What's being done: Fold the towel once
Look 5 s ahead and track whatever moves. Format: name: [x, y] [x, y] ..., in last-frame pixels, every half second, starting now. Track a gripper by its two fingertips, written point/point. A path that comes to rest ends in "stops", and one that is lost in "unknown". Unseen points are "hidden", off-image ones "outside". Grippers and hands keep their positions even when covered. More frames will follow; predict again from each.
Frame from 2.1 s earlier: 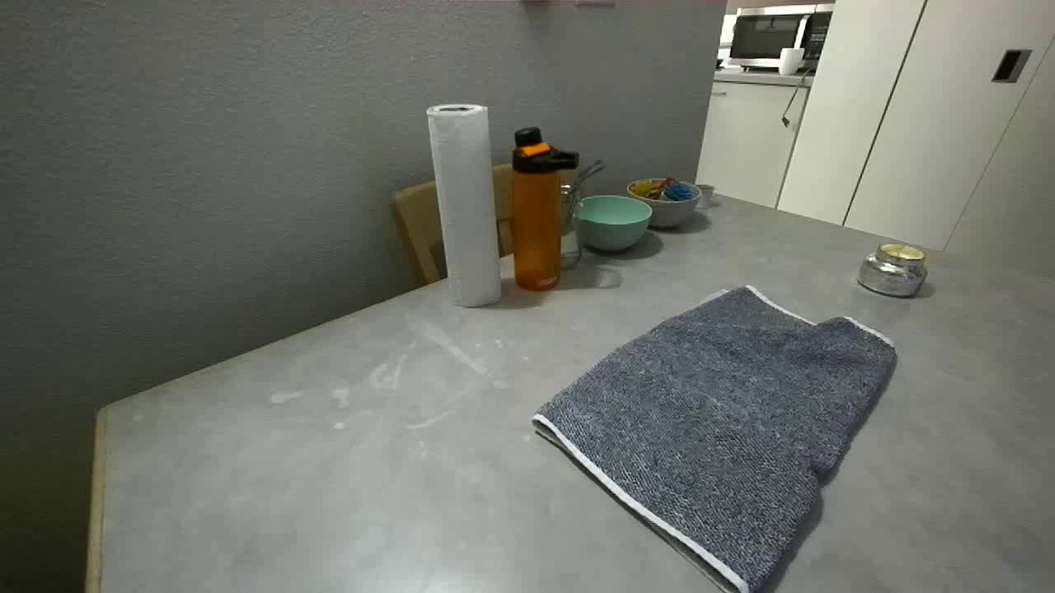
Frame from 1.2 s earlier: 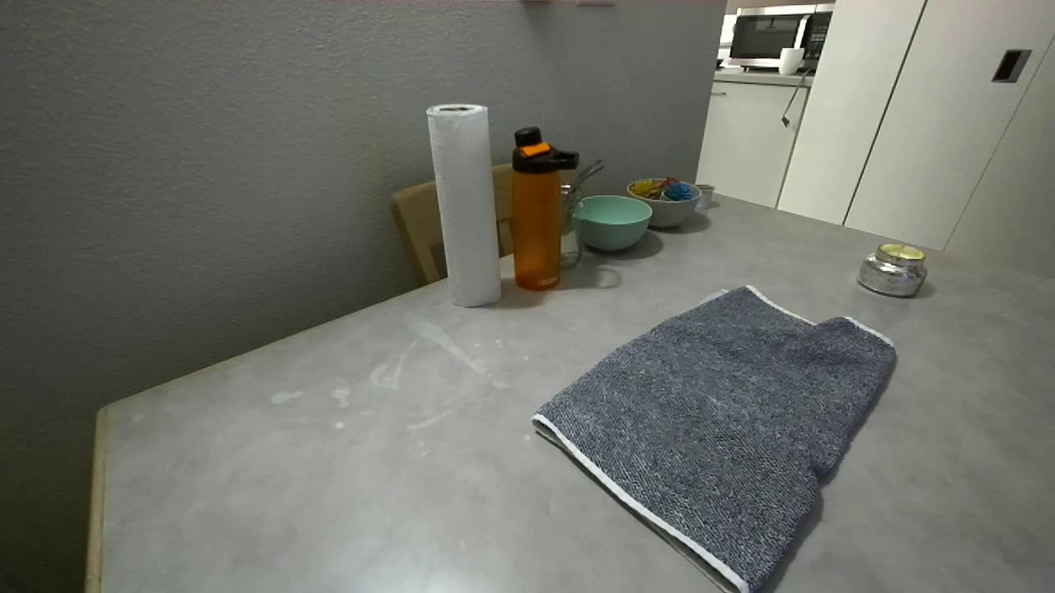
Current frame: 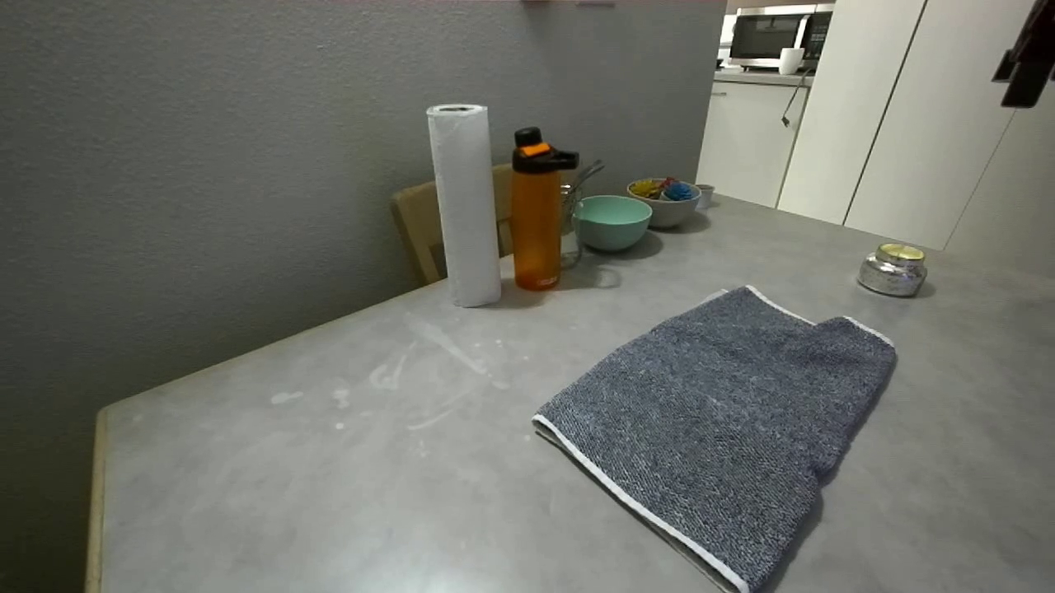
gripper: [1016, 105]/outside [981, 125]/[1030, 108] [947, 136]/[988, 124] [885, 203]/[916, 195] [871, 211]/[900, 204] [844, 259]/[863, 249] [832, 293]/[844, 285] [818, 310]/[824, 301] [804, 307]/[804, 299] [798, 302]/[792, 295] [795, 310]/[783, 304]

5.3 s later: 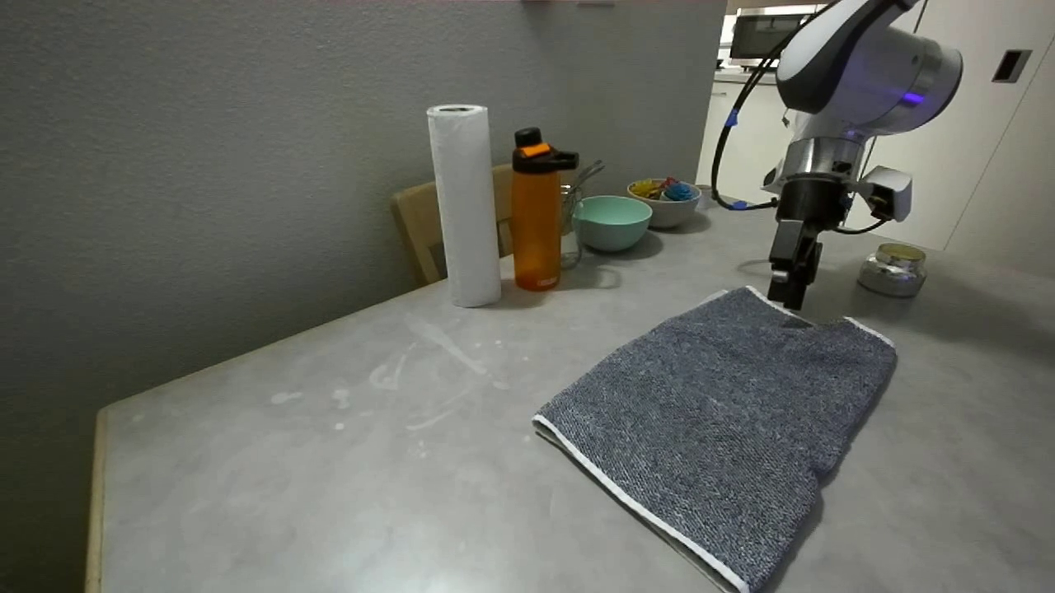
blue-gray towel: [730, 417] [730, 417] [730, 417] [730, 417] [730, 417] [730, 416] [731, 411] [748, 381] [758, 359] stops
gripper: [793, 310]/[781, 304] [781, 308]/[766, 303] [786, 302]/[770, 303] [781, 309]/[766, 310] [779, 312]/[763, 312] [769, 315]/[756, 313] [767, 322]/[761, 321] [790, 302]/[788, 302] [788, 249]/[785, 249] [755, 241]/[753, 241] [743, 254]/[740, 254]

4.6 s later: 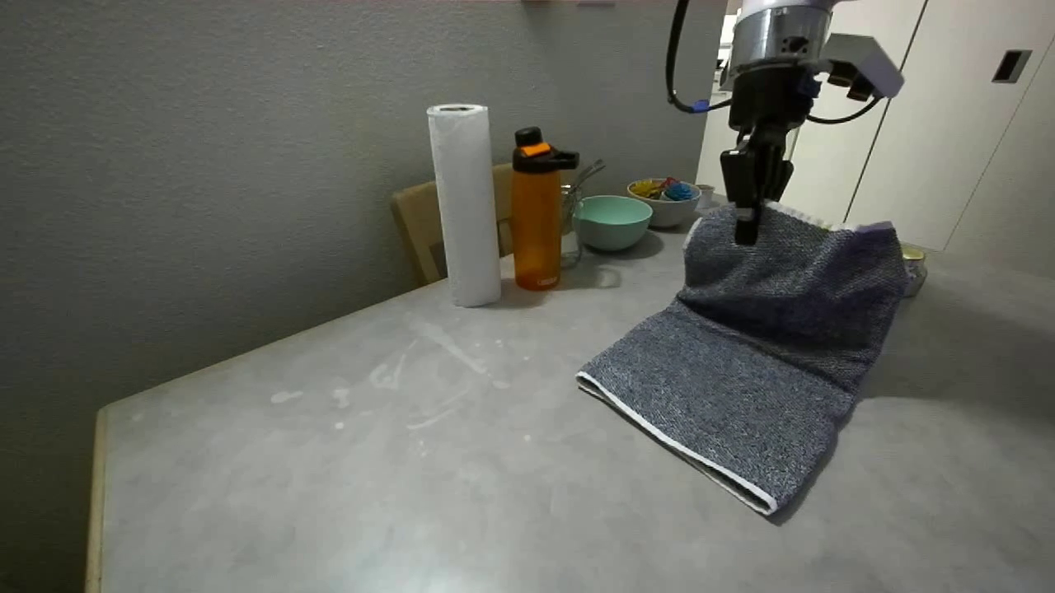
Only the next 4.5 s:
blue-gray towel: [758, 352] [757, 353] [757, 354] [749, 365] [744, 376] [741, 382] [733, 395] [732, 417] stops
gripper: [749, 242]/[747, 242] [743, 257]/[741, 257] [740, 267]/[738, 267] [718, 290]/[715, 290] [704, 305]/[701, 305] [700, 309]/[698, 309] [681, 336]/[678, 337] [683, 350]/[671, 353] [687, 334]/[660, 336] [682, 297]/[656, 294]

